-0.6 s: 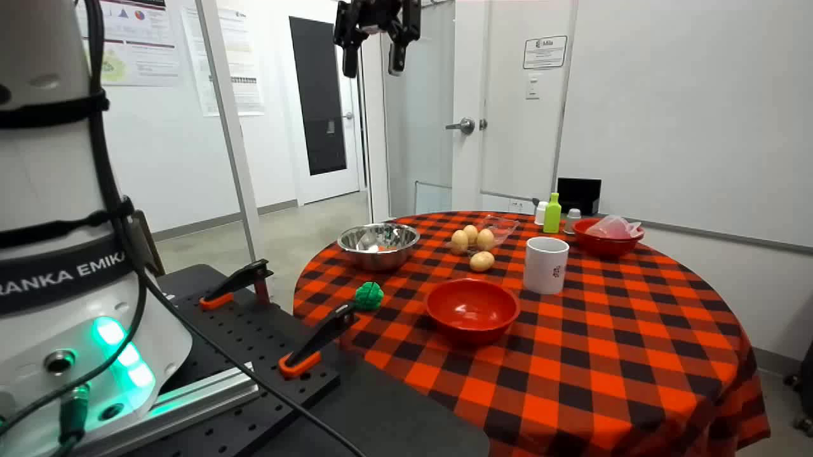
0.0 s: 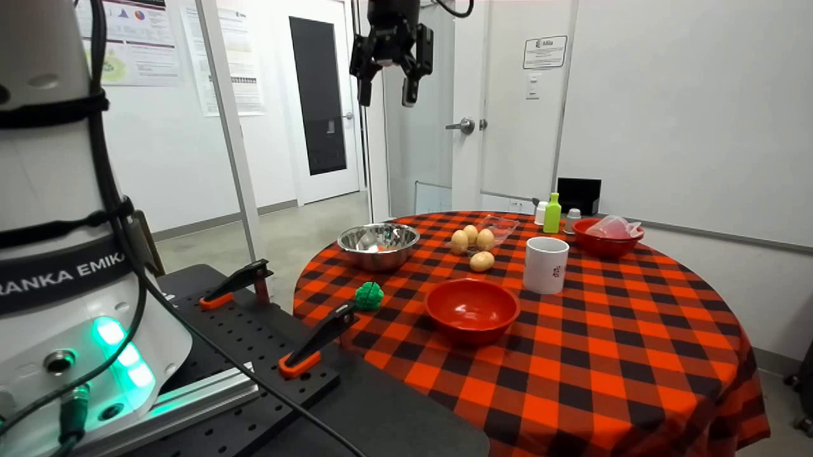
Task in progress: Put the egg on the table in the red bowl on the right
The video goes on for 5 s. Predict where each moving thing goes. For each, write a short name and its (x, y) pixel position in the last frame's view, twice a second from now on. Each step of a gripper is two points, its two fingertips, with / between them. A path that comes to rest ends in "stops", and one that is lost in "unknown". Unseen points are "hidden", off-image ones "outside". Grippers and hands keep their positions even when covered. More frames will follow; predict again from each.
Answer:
gripper: (409, 106)/(368, 107) (424, 166)/(387, 160) (433, 211)/(399, 202) (446, 240)/(413, 230) (462, 255)/(429, 246) (477, 257)/(444, 250) (490, 262)/(458, 256) (495, 263)/(463, 257) (492, 266)/(469, 262) (489, 267)/(473, 264) (480, 260)/(464, 257)

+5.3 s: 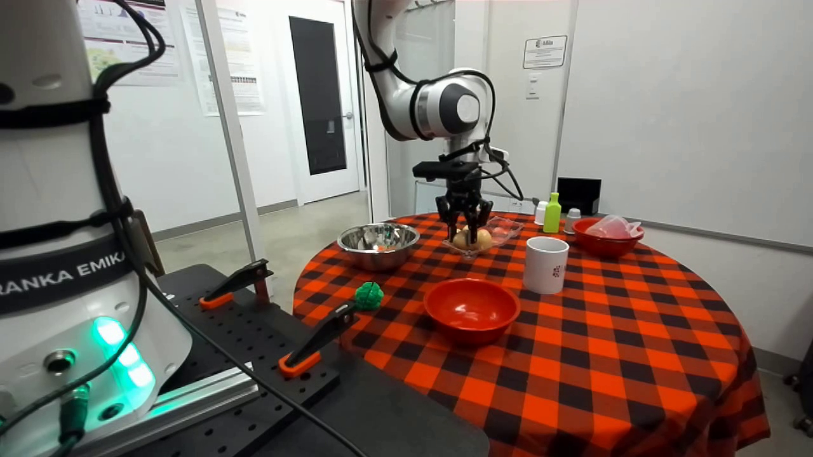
brown egg: (464, 239) (437, 222) (434, 244) (450, 271) (467, 290) (470, 296) (473, 302) (475, 307) stops
gripper: (471, 246)/(455, 243) (445, 227)/(429, 224) (436, 253)/(423, 246) (450, 280)/(438, 270) (467, 300)/(455, 290) (477, 312)/(465, 301) (480, 320)/(467, 309) (487, 321)/(463, 300) (499, 304)/(474, 285) (490, 263)/(463, 247) (483, 252)/(453, 236)

